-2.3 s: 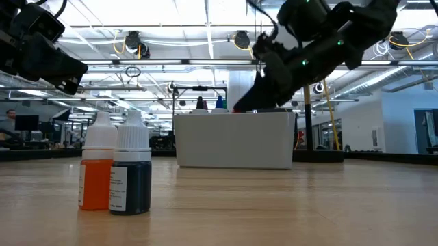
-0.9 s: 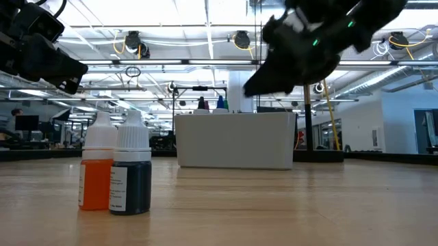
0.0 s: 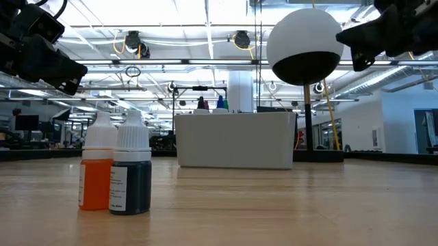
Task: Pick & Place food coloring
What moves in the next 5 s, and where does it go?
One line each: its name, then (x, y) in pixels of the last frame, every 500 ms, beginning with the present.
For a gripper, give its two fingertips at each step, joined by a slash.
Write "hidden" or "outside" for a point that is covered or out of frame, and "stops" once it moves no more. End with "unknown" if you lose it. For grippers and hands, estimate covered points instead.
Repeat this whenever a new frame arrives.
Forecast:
orange food coloring bottle: (99, 165) (99, 165) (99, 165) (99, 165) (99, 165) (99, 165) (101, 164) (104, 163) (122, 63) (81, 32) (71, 76)
robot's left gripper: (85, 73)/(85, 72) (85, 73)/(84, 73) (83, 72)/(82, 72) (80, 54)/(78, 54) (122, 71)/(98, 62) (130, 161)/(53, 168) (136, 157)/(76, 161) (114, 161)/(95, 163) (128, 71)/(119, 68) (88, 28)/(81, 24) (76, 76)/(71, 71)
robot's right gripper: (343, 26)/(343, 26) (358, 17)/(358, 17) (360, 30)/(360, 30) (360, 38)/(360, 38) (363, 38)/(363, 38) (364, 46)/(364, 46) (363, 51)/(363, 51) (363, 51)/(363, 51) (363, 52)/(363, 52) (363, 52)/(363, 52) (363, 56)/(363, 56)

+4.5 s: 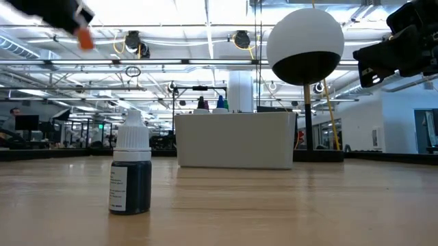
orange food coloring bottle: (81, 32) (71, 76) (150, 38) (229, 71) (276, 103) hidden hidden hidden hidden hidden hidden
robot's left gripper: (88, 28)/(81, 24) (76, 76)/(71, 71) (137, 44)/(135, 38) (259, 52)/(261, 50) (276, 111)/(278, 110) (282, 115)/(284, 115) (282, 138)/(284, 138) (282, 117)/(288, 115) (229, 1)/outside outside outside
robot's right gripper: (363, 52)/(363, 52) (363, 56)/(363, 56) (357, 60)/(357, 60) (357, 58)/(357, 58) (357, 61)/(357, 61) (356, 54)/(356, 54) stops

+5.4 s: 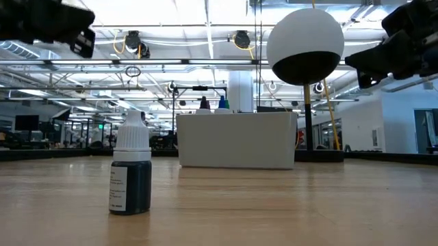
robot's left gripper: (94, 14)/(94, 14) (89, 52)/(89, 52) (91, 64)/(86, 61) (92, 58)/(87, 56) (92, 55)/(87, 52) (92, 55)/(87, 52) (92, 55)/(87, 53) (92, 56)/(87, 53) (92, 57)/(87, 54) stops
robot's right gripper: (355, 62)/(355, 62) (354, 62)/(354, 62) (339, 33)/(339, 33) outside outside outside outside (58, 33)/(98, 69) (81, 129)/(114, 130) (83, 142)/(108, 142) (87, 143)/(96, 143)

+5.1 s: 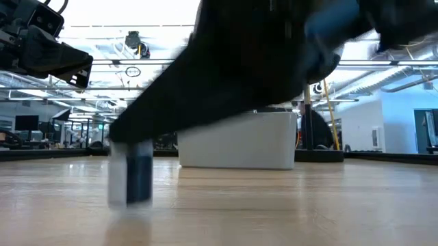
dark food coloring bottle: (131, 156) hidden hidden hidden (343, 34) (329, 44) (311, 56) (282, 84) (249, 115) (244, 115) hidden
robot's left gripper: (92, 60)/(86, 57) (92, 60)/(86, 57) (92, 61)/(86, 58) (90, 68)/(85, 66) (90, 69)/(85, 66) (90, 68)/(85, 65) (93, 69)/(88, 66) (96, 69)/(92, 67) stops
robot's right gripper: (91, 131)/(98, 132) outside outside outside (345, 3)/(342, 8) (351, 19)/(348, 24) (321, 35)/(320, 38) (266, 70)/(266, 72) (249, 105)/(250, 105) (245, 107)/(246, 107) (241, 125)/(242, 126)

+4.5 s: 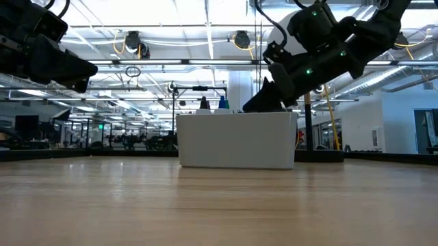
robot's left gripper: (97, 70)/(93, 67) (97, 68)/(93, 66) (100, 70)/(96, 68) (100, 70)/(96, 68) (100, 70)/(96, 68) (102, 88)/(98, 86) (118, 109)/(118, 109) (143, 124)/(143, 124) (180, 135)/(180, 135) (188, 131)/(188, 131) (185, 132)/(185, 132)
robot's right gripper: (245, 107)/(246, 107) (241, 125)/(242, 126) (241, 127)/(243, 127) (246, 134)/(248, 134) (244, 132)/(248, 133) (250, 83)/(252, 85) (284, 79)/(284, 79) (335, 108)/(335, 108) (327, 131)/(327, 131) (317, 144)/(317, 144) (296, 143)/(296, 143)

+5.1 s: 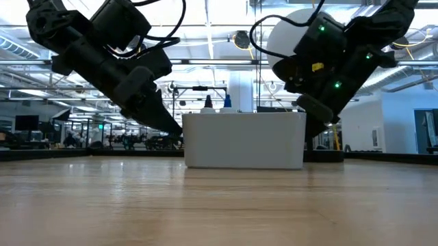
robot's left gripper: (185, 133)/(185, 133) (188, 148)/(188, 148) (192, 146)/(192, 146) (180, 131)/(180, 131) (127, 55)/(127, 55) outside (84, 4)/(84, 4) (86, 24)/(86, 24) (91, 38)/(90, 38) (91, 52)/(91, 52) (91, 56)/(91, 56)
robot's right gripper: (294, 144)/(294, 144) (292, 144)/(292, 144) (293, 146)/(293, 146) (305, 150)/(305, 150) (345, 103)/(345, 103) (368, 25)/(368, 25) (387, 13)/(387, 13) (378, 15)/(378, 15) (361, 47)/(361, 47) (357, 61)/(357, 61) (356, 66)/(356, 66)

